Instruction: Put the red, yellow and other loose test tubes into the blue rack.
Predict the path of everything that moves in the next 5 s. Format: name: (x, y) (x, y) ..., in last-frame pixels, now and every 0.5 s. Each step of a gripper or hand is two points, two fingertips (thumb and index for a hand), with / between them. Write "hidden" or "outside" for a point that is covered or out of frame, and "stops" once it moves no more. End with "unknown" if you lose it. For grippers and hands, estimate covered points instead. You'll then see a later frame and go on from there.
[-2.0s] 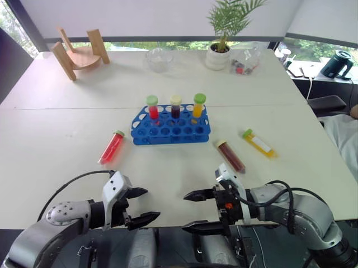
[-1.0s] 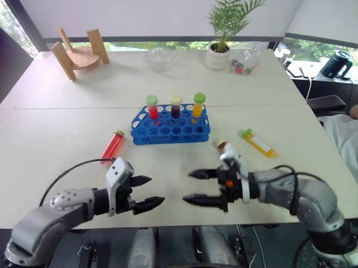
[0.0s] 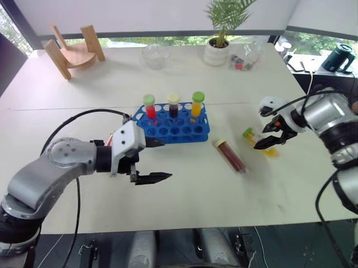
yellow test tube with green cap: (260, 142) (242, 121) (202, 99) (195, 111) (196, 116) (197, 123) stops
brown test tube with cream cap: (230, 156) (226, 155) (226, 155) (227, 155) hidden hidden (227, 155) (231, 154) (234, 153) (193, 110) (176, 104)
left gripper: (166, 143)/(172, 175) (152, 142)/(160, 171) (130, 132)/(140, 157) (130, 132)/(140, 155) (131, 133)/(141, 156) (133, 133)/(143, 156) (138, 141)/(145, 167) (145, 147)/(154, 173) (151, 152)/(162, 176) (129, 141)/(140, 162) (125, 127)/(134, 149)
right gripper: (262, 132)/(253, 147) (242, 113)/(233, 123) (207, 90)/(193, 97) (201, 102)/(187, 106) (203, 105)/(187, 111) (207, 104)/(186, 116) (227, 112)/(215, 136) (234, 132)/(226, 149) (239, 149)/(234, 160) (197, 108)/(187, 118) (180, 103)/(167, 107)

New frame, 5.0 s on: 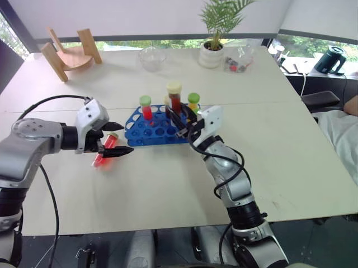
brown test tube with cream cap: (176, 104) (168, 114) (168, 116) (170, 122) (171, 125) (169, 125) (172, 125) (175, 124) stops
red test tube with green cap: (106, 149) (106, 149) (106, 149) (106, 149) (106, 149) (104, 150) (107, 148) (117, 133) (127, 115) (142, 103) (149, 112)
left gripper: (125, 127)/(134, 149) (126, 131)/(137, 153) (127, 132)/(137, 153) (126, 130)/(136, 151) (98, 113)/(114, 130) (110, 134)/(119, 141) (106, 141)/(117, 149) (116, 124)/(126, 130) (125, 105)/(134, 108) (137, 95)/(148, 95) (144, 104)/(156, 107)
right gripper: (180, 103)/(167, 107) (173, 113)/(161, 117) (174, 115)/(161, 120) (178, 108)/(160, 118) (184, 109)/(167, 130) (170, 154)/(168, 184) (159, 142)/(152, 169) (169, 143)/(160, 165) (180, 143)/(170, 162) (186, 144)/(177, 162) (189, 142)/(180, 159)
human hand: outside outside outside (338, 126)/(332, 124) (332, 127)/(315, 123) (329, 133)/(314, 123) (331, 135)/(318, 124) (332, 137)/(320, 127) stops

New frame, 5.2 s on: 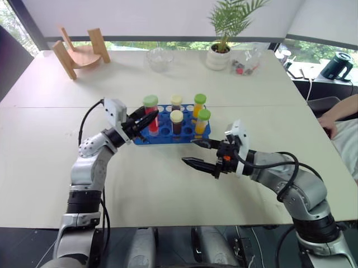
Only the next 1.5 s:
red test tube with green cap: (152, 115) (152, 118) (151, 123) (151, 125)
left gripper: (147, 108)/(159, 111) (137, 127)/(149, 135) (125, 150)/(137, 164) (120, 170)/(132, 188)
right gripper: (191, 141)/(181, 159) (194, 150)/(186, 168) (199, 162)/(192, 181) (200, 170)/(195, 190)

